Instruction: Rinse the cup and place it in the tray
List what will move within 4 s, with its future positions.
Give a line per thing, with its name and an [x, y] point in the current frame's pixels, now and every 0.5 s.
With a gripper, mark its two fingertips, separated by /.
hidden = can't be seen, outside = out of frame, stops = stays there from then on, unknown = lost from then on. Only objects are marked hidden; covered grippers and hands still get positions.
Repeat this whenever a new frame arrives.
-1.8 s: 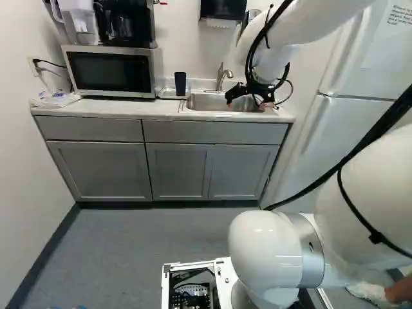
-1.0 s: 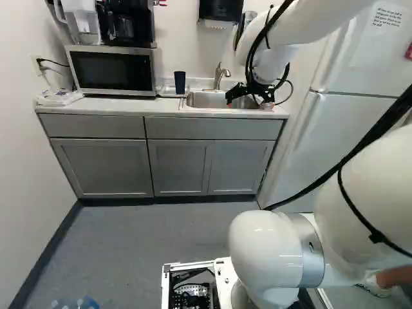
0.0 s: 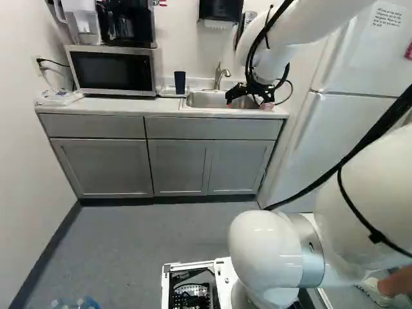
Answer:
black two-finger gripper: [230, 106]/[262, 106] [228, 109]/[260, 109] [226, 111]/[257, 113] [222, 117]/[253, 118] [217, 123]/[248, 124] [213, 130]/[243, 131] [210, 136]/[241, 137] [209, 140]/[240, 141] [209, 142]/[239, 143]

